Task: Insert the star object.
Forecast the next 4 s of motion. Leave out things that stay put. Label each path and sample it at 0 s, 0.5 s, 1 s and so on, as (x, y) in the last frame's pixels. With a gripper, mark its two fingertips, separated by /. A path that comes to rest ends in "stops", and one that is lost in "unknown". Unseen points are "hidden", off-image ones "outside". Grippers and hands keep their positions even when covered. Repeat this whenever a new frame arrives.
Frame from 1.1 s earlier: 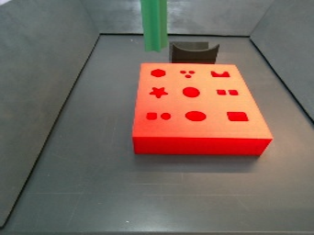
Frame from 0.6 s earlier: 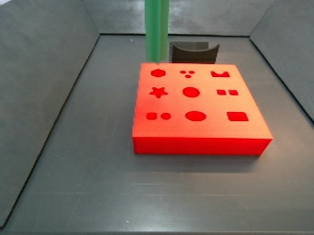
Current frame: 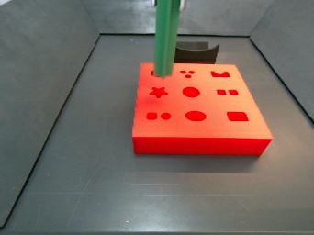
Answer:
green star-shaped peg: (166, 29) (170, 36) (170, 42) (160, 44) (159, 47) (160, 52) (157, 60) (155, 68) (151, 79)
red block with shaped holes: (197, 105) (197, 105) (197, 105) (197, 105) (197, 105) (196, 105) (194, 106) (192, 106) (188, 106)
robot gripper: (155, 6)/(181, 10) (158, 15)/(184, 18) (158, 22)/(184, 25) (147, 26)/(173, 28) (145, 29)/(172, 31) (147, 35)/(173, 38) (145, 43)/(170, 46) (143, 51)/(167, 55) (140, 64)/(163, 69)

